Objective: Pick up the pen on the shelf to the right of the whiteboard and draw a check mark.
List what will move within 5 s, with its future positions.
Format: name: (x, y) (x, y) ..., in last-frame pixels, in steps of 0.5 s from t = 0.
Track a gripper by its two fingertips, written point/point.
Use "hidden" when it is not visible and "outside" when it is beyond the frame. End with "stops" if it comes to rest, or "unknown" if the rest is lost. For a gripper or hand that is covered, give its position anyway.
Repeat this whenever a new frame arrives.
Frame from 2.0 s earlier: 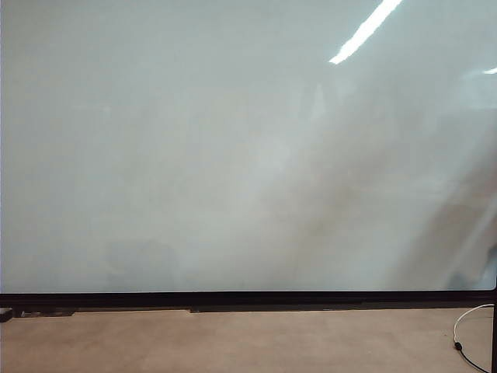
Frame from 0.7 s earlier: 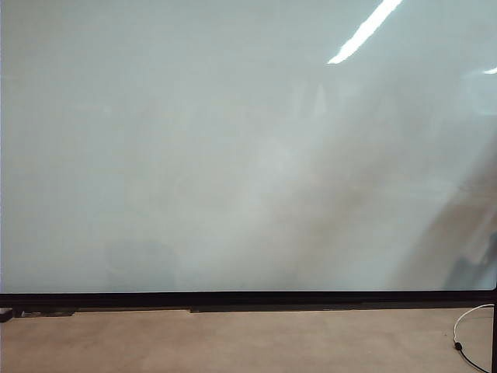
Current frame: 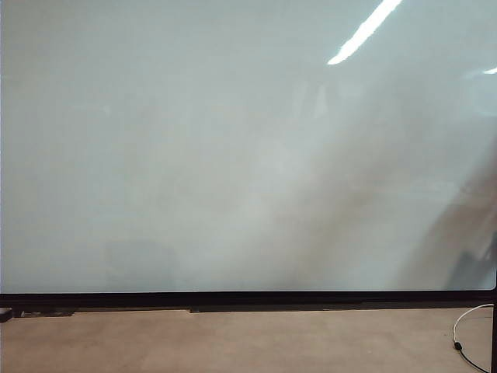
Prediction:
white marker pen with black tip: hidden hidden hidden hidden hidden hidden hidden hidden (467, 144) (410, 135) (336, 132)
robot's right gripper: outside outside outside outside outside outside outside outside outside (406, 114)/(411, 116) (345, 126)/(349, 128)

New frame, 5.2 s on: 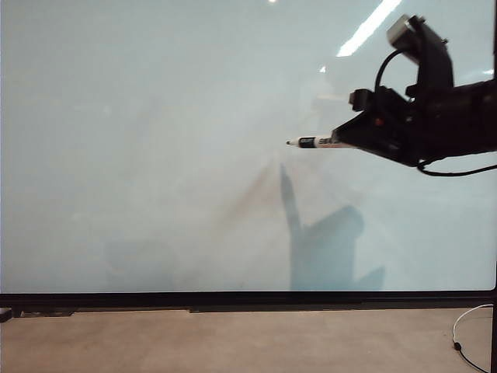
white marker pen with black tip: (325, 142) (319, 139) (329, 144) (339, 153) (349, 161) (353, 165) (352, 166) (353, 167) (356, 157) (364, 140) (371, 128)
robot's right gripper: (336, 132)/(340, 133) (326, 132)/(329, 134) (333, 132)/(337, 134) (340, 142)/(344, 144) (358, 158)/(362, 159) (363, 158)/(367, 159) (363, 160)/(368, 161) (367, 162)/(371, 161) (370, 150)/(375, 149) (378, 131)/(383, 130) (384, 117)/(389, 116)

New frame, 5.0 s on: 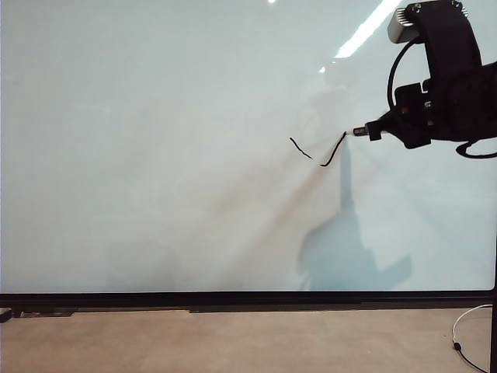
white marker pen with black tip: (370, 130) (378, 116) (402, 102) (425, 88) (448, 74) (465, 97) (471, 112) (482, 122) (489, 124) (493, 137) hidden
robot's right gripper: (383, 120)/(388, 118) (392, 107)/(397, 106) (407, 88)/(412, 86) (414, 79)/(420, 78) (460, 60)/(466, 59) (482, 76)/(488, 75) (487, 99)/(492, 98) outside outside outside outside

